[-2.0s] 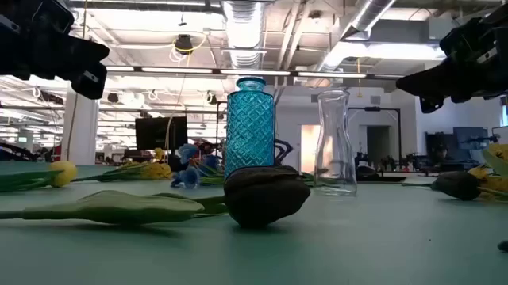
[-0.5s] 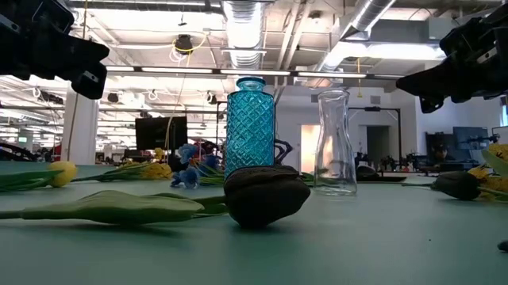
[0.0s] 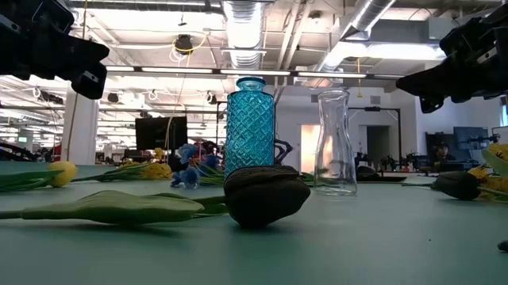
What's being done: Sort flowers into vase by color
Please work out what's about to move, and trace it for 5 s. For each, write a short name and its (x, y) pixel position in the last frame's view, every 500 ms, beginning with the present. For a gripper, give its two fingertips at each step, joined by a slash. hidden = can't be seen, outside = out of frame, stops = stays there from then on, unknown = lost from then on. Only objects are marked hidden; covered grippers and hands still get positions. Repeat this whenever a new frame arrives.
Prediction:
yellow daffodil bunch: (479, 174) (479, 174) (479, 174) (479, 174) (479, 174) (479, 174) (479, 174) (478, 175) (475, 176) (398, 150) (341, 89)
robot's left gripper: (105, 53)/(105, 53) (115, 45)/(115, 45) (127, 39)/(127, 39) (131, 37)/(127, 31) (144, 61)/(143, 51) (145, 59)/(145, 50) (146, 66)/(145, 58) (145, 59)/(145, 51) stops
robot's right gripper: (398, 87)/(396, 89) (398, 87)/(396, 89) (395, 84)/(393, 86) (391, 44)/(390, 45) (392, 101)/(396, 102) (409, 148)/(424, 149) (424, 181)/(441, 180) (434, 196)/(450, 195) (419, 185)/(419, 186) (343, 132)/(343, 133) (311, 73)/(310, 73)

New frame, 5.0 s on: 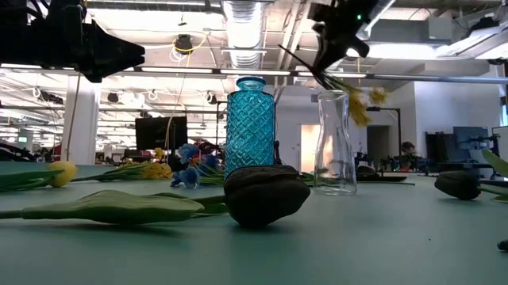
yellow daffodil bunch: (341, 89) (335, 35) (349, 17) (341, 17) (338, 29) (335, 40) (327, 51) (315, 62) (325, 70) (338, 71) (339, 73)
robot's right gripper: (311, 73)/(310, 73) (314, 33)/(313, 31) (334, 23)/(333, 22) (344, 44)/(342, 43) (342, 54)/(341, 53) (334, 77)/(332, 76) (328, 67)/(322, 63) (334, 69)/(317, 58) (337, 61)/(319, 42) (351, 45)/(339, 21) (379, 20)/(371, 21)

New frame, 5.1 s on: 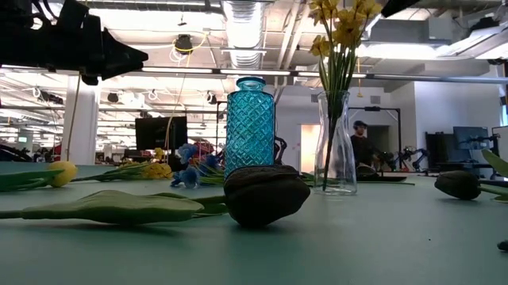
yellow daffodil bunch: (133, 170) (133, 170) (133, 170) (133, 170) (133, 170) (134, 170) (136, 170) (150, 148) (190, 73) (211, 23) (216, 16)
robot's left gripper: (144, 65)/(149, 59) (144, 64)/(149, 59) (144, 81)/(152, 75) (138, 137)/(148, 136) (108, 167)/(120, 169) (99, 175)/(115, 180) (112, 181)/(123, 184) (135, 166)/(137, 166) (186, 85)/(187, 84) (212, 23)/(212, 22) outside
robot's right gripper: (390, 6)/(381, 14) (401, 44)/(408, 53) (375, 110)/(385, 115) (363, 136)/(373, 140) (346, 131)/(354, 136) stops

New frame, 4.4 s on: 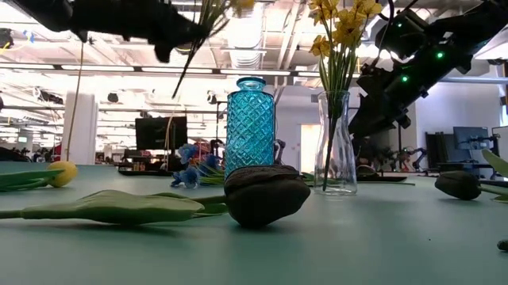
yellow daffodil bunch: (210, 24) (215, 18) (221, 12) (234, 6) (286, 9) (312, 14) (318, 20) (322, 24) (324, 34) (327, 61) (328, 64)
robot's left gripper: (209, 34)/(209, 33) outside outside outside outside outside outside (327, 5)/(326, 5) (328, 9)/(327, 7) (324, 28)/(314, 12) (288, 56)/(275, 39)

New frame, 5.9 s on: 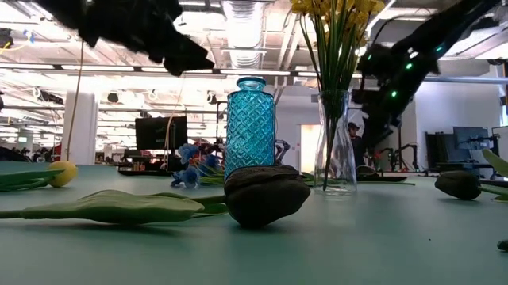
yellow tulip: (337, 180) (337, 180) (337, 180) (337, 163) (325, 104) (329, 68) (338, 41) (331, 26) (313, 24) (301, 23) (291, 22)
robot's left gripper: (213, 64)/(207, 54) (205, 74)/(194, 68) (202, 81)/(190, 76) (204, 76)/(193, 67) (206, 69)/(196, 58) (207, 68)/(196, 58) (208, 66)/(198, 57) (233, 39)/(234, 28) (244, 49)/(243, 36) (263, 52)/(263, 39) (275, 43)/(275, 30)
robot's right gripper: (358, 152)/(362, 152) (346, 178)/(348, 177) (354, 194)/(355, 193) (355, 170)/(355, 170) (331, 109)/(331, 109) (341, 61)/(341, 61) (346, 21)/(346, 22) (325, 24)/(325, 24) (313, 30)/(313, 30) (285, 38)/(285, 38) (278, 27)/(278, 27)

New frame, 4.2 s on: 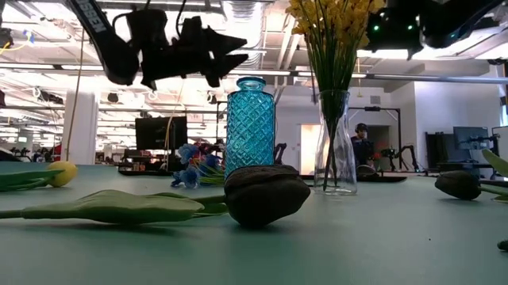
yellow tulip: (306, 24) (297, 23) (287, 22) (278, 21) (278, 21) (278, 21) (277, 20) (258, 15) (252, 13) (266, 13) (278, 13)
robot's left gripper: (248, 55)/(247, 42) (266, 52)/(266, 40) (281, 36)/(281, 23) (282, 38)/(282, 25) (282, 35)/(282, 31) (282, 32)/(282, 32) (282, 32)/(282, 32) (268, 28)/(268, 28) (250, 8)/(250, 8) (276, 16)/(276, 16) outside
robot's right gripper: (304, 37)/(304, 37) (279, 32)/(279, 32) (278, 27)/(278, 27) (276, 22)/(276, 22) (275, 21)/(275, 21) (274, 17)/(274, 20) (275, 13)/(274, 25) (292, 7)/(291, 24) (308, 17)/(307, 34) stops

